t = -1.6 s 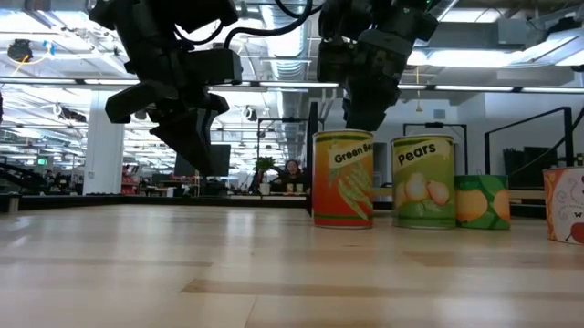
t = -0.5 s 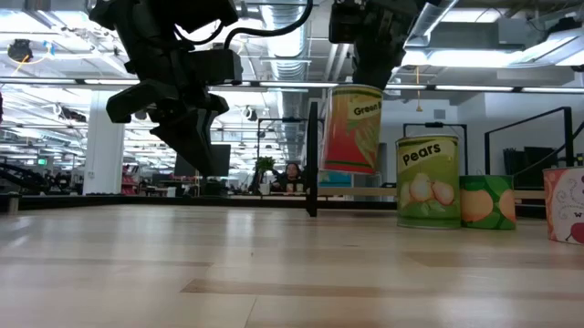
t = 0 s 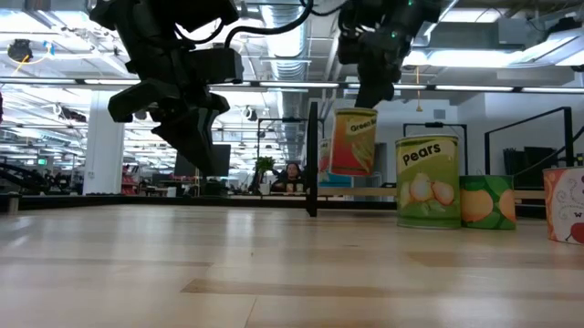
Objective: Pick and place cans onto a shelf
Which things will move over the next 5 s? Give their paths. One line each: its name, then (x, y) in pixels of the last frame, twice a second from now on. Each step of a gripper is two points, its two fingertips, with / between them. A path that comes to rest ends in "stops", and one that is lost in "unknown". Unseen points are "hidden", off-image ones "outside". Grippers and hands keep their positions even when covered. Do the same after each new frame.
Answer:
green beans can: (353, 142) (350, 144) (346, 146) (344, 148) (346, 152) (348, 155) stops
robot's right gripper: (355, 116)/(355, 116) (354, 119)/(354, 119) (347, 119)/(347, 119) (347, 121)/(348, 122) (347, 122)/(349, 123) (347, 121)/(349, 123) (356, 128)/(357, 129) (406, 140)/(407, 140) (424, 126)/(423, 128) (426, 122)/(421, 127) (412, 151)/(407, 153)

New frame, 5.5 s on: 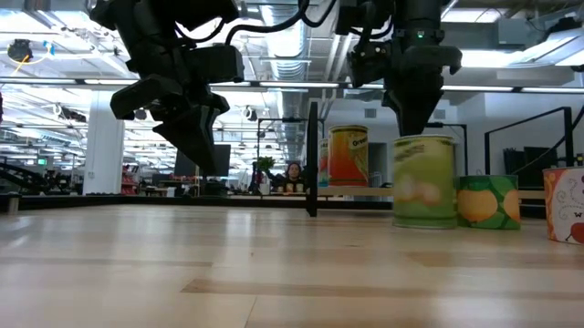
pears can: (424, 181) (410, 169) (403, 156) (396, 148) (389, 153) (382, 157) (377, 161) stops
robot's right gripper: (414, 160)/(413, 160) (411, 129)/(411, 129) (410, 107)/(410, 107) (392, 124)/(392, 124) (381, 143)/(381, 143) (381, 143)/(381, 144) (381, 143)/(382, 144) (379, 133)/(381, 134) (401, 132)/(402, 134) (410, 142)/(409, 141) (406, 147)/(407, 147)

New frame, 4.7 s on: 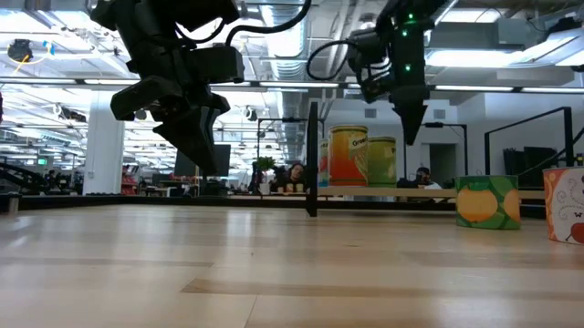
short green oranges can: (488, 202) (488, 202) (488, 202) (488, 202) (488, 202) (488, 202) (488, 202) (488, 202) (488, 202) (482, 202) (463, 188)
robot's right gripper: (412, 145)/(413, 145) (397, 147)/(398, 147) (404, 147)/(405, 147) (386, 138)/(386, 139) (362, 135)/(363, 136) (426, 137)/(426, 138) (478, 126)/(475, 128) (488, 168)/(486, 168) (481, 176)/(479, 176) (481, 191)/(480, 190) (456, 169)/(456, 169)

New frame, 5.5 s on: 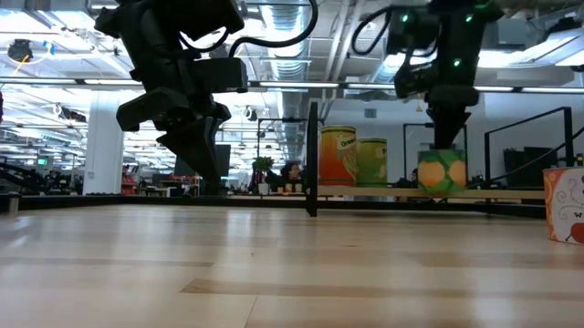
short green oranges can: (442, 172) (417, 170) stops
robot's right gripper: (440, 157)/(440, 157) (419, 158)/(419, 158) (420, 160)/(420, 160) (414, 158)/(416, 157) (465, 128)/(468, 131) (536, 123)/(533, 128) outside/(581, 176) outside/(579, 179) outside/(575, 155) outside/(582, 179) (572, 145)/(563, 149)

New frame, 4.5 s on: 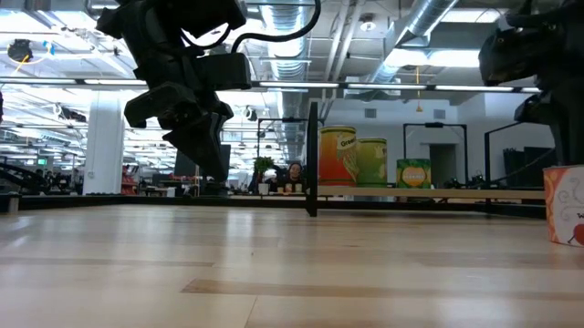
orange and white soup can: (578, 206) (578, 206) (576, 187) (581, 197) hidden hidden (547, 201) (515, 200) (485, 200) (472, 199) (452, 199)
robot's left gripper: (223, 179)/(223, 179) (223, 179)/(223, 179) (225, 179)/(225, 179) (227, 178)/(227, 178) (228, 177)/(228, 177) (233, 175)/(233, 175) (235, 174)/(235, 174) (240, 170)/(240, 170) (256, 160)/(256, 160) stops
robot's right gripper: outside/(582, 179) (572, 145)/(563, 149) outside/(574, 178) outside/(573, 176) outside outside outside outside (576, 167)/(582, 167) (505, 153)/(511, 156) (480, 182)/(486, 183)

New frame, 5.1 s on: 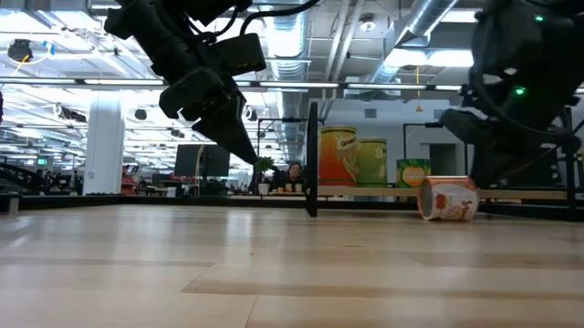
orange and white soup can: (448, 199) (424, 198) stops
robot's right gripper: (470, 183)/(476, 183) (449, 171)/(455, 172) (472, 134)/(476, 136) (477, 150)/(481, 153) (445, 130)/(447, 135) (444, 151)/(446, 156) (447, 164)/(449, 169) (438, 152)/(439, 157) (446, 160)/(451, 176) (442, 166)/(452, 186) (429, 168)/(439, 188)

